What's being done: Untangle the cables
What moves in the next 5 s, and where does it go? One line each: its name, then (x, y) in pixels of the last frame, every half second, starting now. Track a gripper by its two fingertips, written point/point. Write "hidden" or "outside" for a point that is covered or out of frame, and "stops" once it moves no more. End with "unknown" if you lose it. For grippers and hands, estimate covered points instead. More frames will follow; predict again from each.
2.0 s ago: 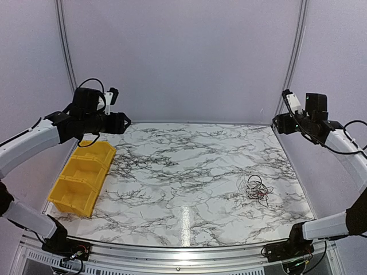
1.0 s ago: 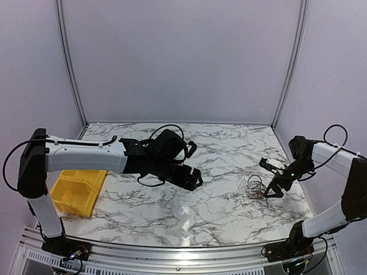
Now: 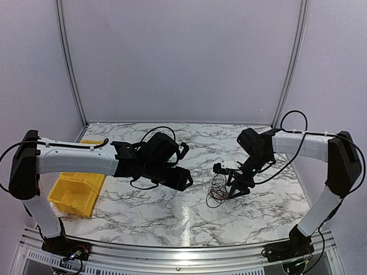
thick black cable: (218, 186) (220, 186) (220, 185) (220, 186) (221, 174) (224, 142) (225, 83) (224, 91) (228, 129) (223, 138) (218, 146)
thin red cable: (220, 194) (221, 194) (221, 194) (221, 194) (219, 189) (226, 175) (225, 171) stops
thin dark green cable: (218, 192) (219, 192) (219, 192) (219, 193) (219, 190) (227, 178) (228, 172) stops
thin dark green cable: (217, 195) (218, 195) (218, 195) (218, 196) (218, 193) (228, 180) (229, 174) stops
thin white cable: (217, 187) (217, 187) (217, 187) (217, 188) (212, 188) (219, 177) stops
robot's left gripper: (178, 179)/(192, 184) (171, 178)/(188, 182) (171, 172)/(189, 175) (197, 178)/(213, 179) (206, 178)/(219, 176) (218, 168)/(226, 166) (206, 181)/(217, 179) (195, 178)/(209, 180) (184, 151)/(199, 160) (198, 142)/(210, 155) (212, 143)/(216, 147)
robot's right gripper: (230, 197)/(229, 185) (228, 177)/(230, 172) (223, 177)/(223, 176) (221, 178)/(221, 178) (222, 171)/(223, 171) (230, 119)/(230, 119) (251, 51)/(251, 51) (247, 67)/(247, 67) (244, 109)/(244, 109) (236, 125)/(236, 125) (235, 126)/(235, 125)

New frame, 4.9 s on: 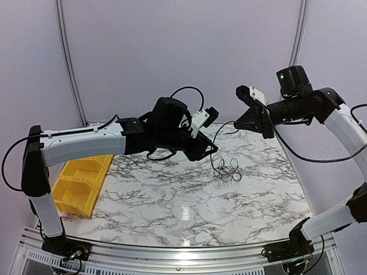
thick black cable: (219, 146) (209, 146) (169, 136) (113, 128) (92, 136) (93, 145) (95, 150) stops
robot's left gripper: (210, 143)/(216, 150) (202, 139)/(202, 140) (160, 127)/(161, 127) (104, 124)/(105, 124) (83, 127)/(83, 127) (87, 141)/(88, 141) (86, 150)/(86, 150) (84, 150)/(92, 152) (98, 121)/(110, 123) (160, 139)/(172, 142) (166, 142)/(177, 145)
robot's right gripper: (235, 126)/(235, 125) (233, 146)/(233, 145) (241, 145)/(244, 134) (252, 155)/(256, 146) (253, 160)/(257, 151) (255, 164)/(259, 155) (254, 165)/(258, 156) (252, 165)/(256, 156) (246, 149)/(251, 143) (241, 166)/(245, 163) (240, 169)/(241, 162)

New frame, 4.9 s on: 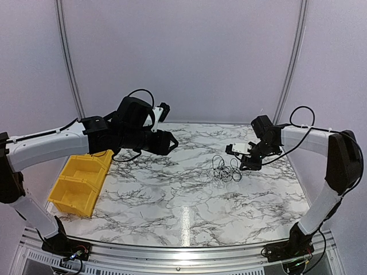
thin red cable: (224, 170) (223, 170) (222, 170) (220, 173) (222, 173) (221, 155) (209, 78) (226, 44) (217, 110) (212, 126) (211, 129)
thin dark green cable: (227, 171) (227, 172) (226, 173) (223, 180) (225, 184) (229, 183) (222, 170) (224, 174) stops
thin dark green cable: (229, 173) (228, 173) (228, 174) (223, 181) (225, 186) (229, 186) (222, 175) (223, 178) stops
thin white cable: (218, 178) (218, 178) (217, 178) (214, 182) stops
robot's left gripper: (166, 142)/(178, 145) (161, 142)/(173, 145) (165, 146)/(177, 149) (187, 147)/(198, 150) (215, 161)/(222, 162) (220, 175)/(223, 175) (217, 181)/(218, 181) (208, 182)/(214, 183) (194, 148)/(203, 150) (186, 130)/(196, 139) (197, 124)/(205, 138)
robot's right gripper: (241, 169)/(242, 162) (233, 174)/(233, 168) (229, 171)/(229, 171) (224, 161)/(224, 160) (223, 162)/(223, 162) (223, 137)/(223, 137) (229, 53)/(229, 53) (246, 41)/(246, 41) (230, 105)/(230, 105) (227, 116)/(227, 116) (225, 117)/(225, 117)

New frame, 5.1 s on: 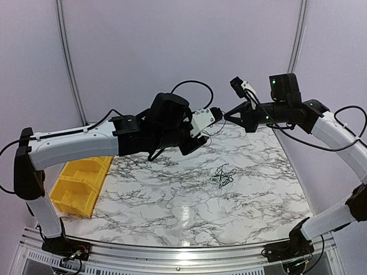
thin red cable: (211, 129) (213, 135) (205, 138) (169, 135) (121, 122) (107, 136) (94, 149) (96, 153) (99, 155) stops
robot's left gripper: (200, 125)/(208, 139) (208, 139)/(210, 145) (207, 143)/(207, 143) (166, 125)/(166, 126) (110, 119)/(110, 119) (91, 132)/(91, 132) (94, 147)/(94, 147) (94, 151)/(99, 150) (85, 126)/(92, 125) (140, 127)/(152, 128) (143, 127)/(164, 127)
robot's right gripper: (225, 117)/(225, 117) (225, 120)/(225, 120) (225, 122)/(229, 116) (242, 131)/(250, 123) (244, 135)/(252, 127) (245, 140)/(253, 132) (248, 143)/(256, 135) (248, 144)/(257, 136) (247, 148)/(253, 139) (235, 166)/(236, 156) (228, 174)/(227, 164)

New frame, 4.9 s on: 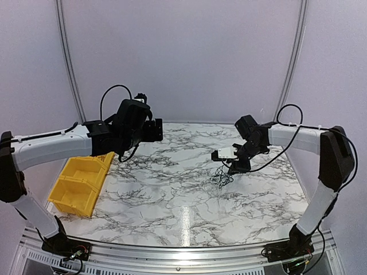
thin dark green cable: (223, 175) (221, 172) (220, 170) (218, 148) (221, 84) (222, 94) (222, 112) (217, 126) (213, 113) (217, 105) (212, 113)
robot's left gripper: (138, 126)/(162, 126) (182, 149)/(199, 151) (208, 161)/(218, 161) (215, 166)/(219, 166) (215, 171)/(217, 170) (211, 168)/(219, 168) (190, 134)/(202, 132) (198, 108)/(216, 106) (202, 120)/(215, 118) (197, 144)/(206, 143) (174, 155)/(188, 156)
robot's right gripper: (229, 174)/(228, 163) (222, 164)/(222, 163) (221, 159)/(221, 159) (219, 122)/(219, 122) (239, 35)/(239, 35) (246, 38)/(246, 38) (234, 84)/(234, 84) (228, 97)/(228, 97) (219, 92)/(219, 92) (234, 41)/(234, 41) (218, 83)/(218, 83)

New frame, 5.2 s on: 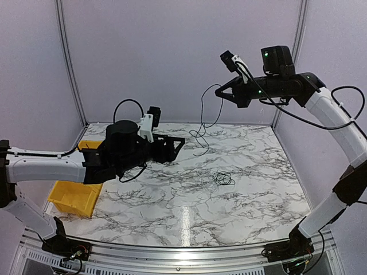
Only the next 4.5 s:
thin dark green cable: (205, 124) (210, 134) (208, 137) (189, 135) (134, 134) (91, 146) (81, 158) (80, 163) stops
robot's left gripper: (168, 139)/(184, 141) (186, 115)/(202, 115) (200, 119)/(206, 120) (189, 114)/(189, 114) (126, 111)/(126, 111) (78, 122)/(78, 122) (68, 143)/(68, 143) (71, 147)/(71, 147) (74, 155)/(74, 155) (67, 159)/(67, 159)
robot's right gripper: (216, 93)/(216, 93) (215, 103)/(216, 103) (217, 105)/(217, 105) (215, 125)/(217, 123) (215, 131)/(220, 124) (218, 131)/(222, 124) (219, 136)/(224, 129) (221, 139)/(226, 131) (224, 143)/(228, 135) (224, 144)/(229, 136)

